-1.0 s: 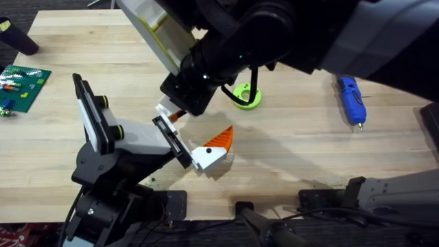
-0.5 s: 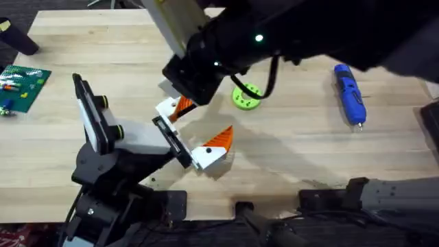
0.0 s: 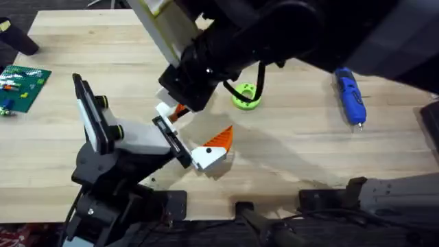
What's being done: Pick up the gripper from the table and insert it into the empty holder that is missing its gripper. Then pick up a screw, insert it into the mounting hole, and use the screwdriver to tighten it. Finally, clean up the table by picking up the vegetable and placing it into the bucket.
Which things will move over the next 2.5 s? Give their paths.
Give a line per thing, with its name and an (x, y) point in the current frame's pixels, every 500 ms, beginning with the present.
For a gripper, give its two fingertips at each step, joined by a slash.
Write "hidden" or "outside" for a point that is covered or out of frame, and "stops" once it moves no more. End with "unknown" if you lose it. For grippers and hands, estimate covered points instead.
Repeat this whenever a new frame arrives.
right gripper: (189, 92)/(200, 104) (187, 97)/(197, 107) (189, 99)/(196, 106) (188, 98)/(195, 106) (188, 98)/(195, 106) (182, 106)/(190, 113)

